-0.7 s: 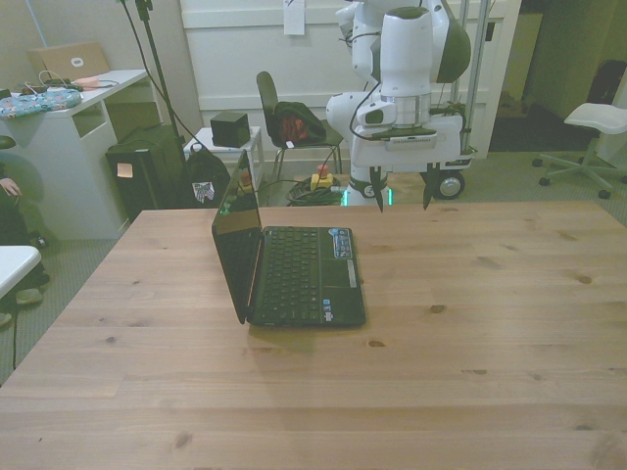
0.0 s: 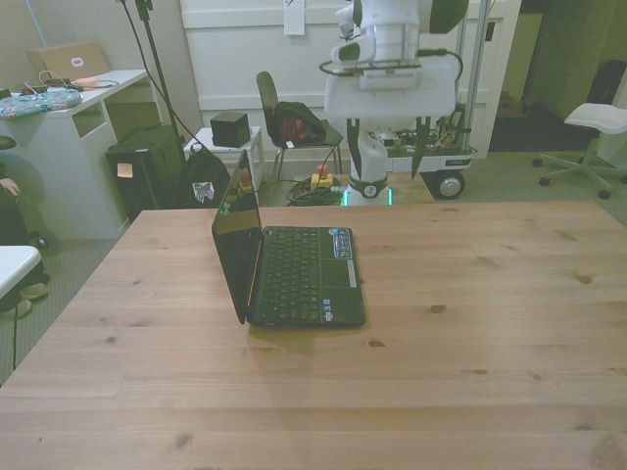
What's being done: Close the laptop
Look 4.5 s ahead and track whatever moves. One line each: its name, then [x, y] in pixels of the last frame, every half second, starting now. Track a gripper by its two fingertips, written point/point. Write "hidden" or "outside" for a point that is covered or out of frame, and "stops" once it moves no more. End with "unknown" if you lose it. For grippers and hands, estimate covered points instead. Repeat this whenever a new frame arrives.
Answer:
black laptop: [282, 258] [282, 258] [282, 258] [282, 258] [282, 258] [282, 258] [282, 258] [283, 258] [289, 260] [297, 265]
gripper: [363, 174]/[411, 173] [281, 122]/[326, 122] [196, 119]/[227, 119] [146, 169]/[176, 173] [165, 197]/[195, 202] [170, 197]/[197, 201] [178, 200]/[195, 203] [201, 205]/[204, 205] [236, 206]/[236, 206] [272, 228]/[272, 228]

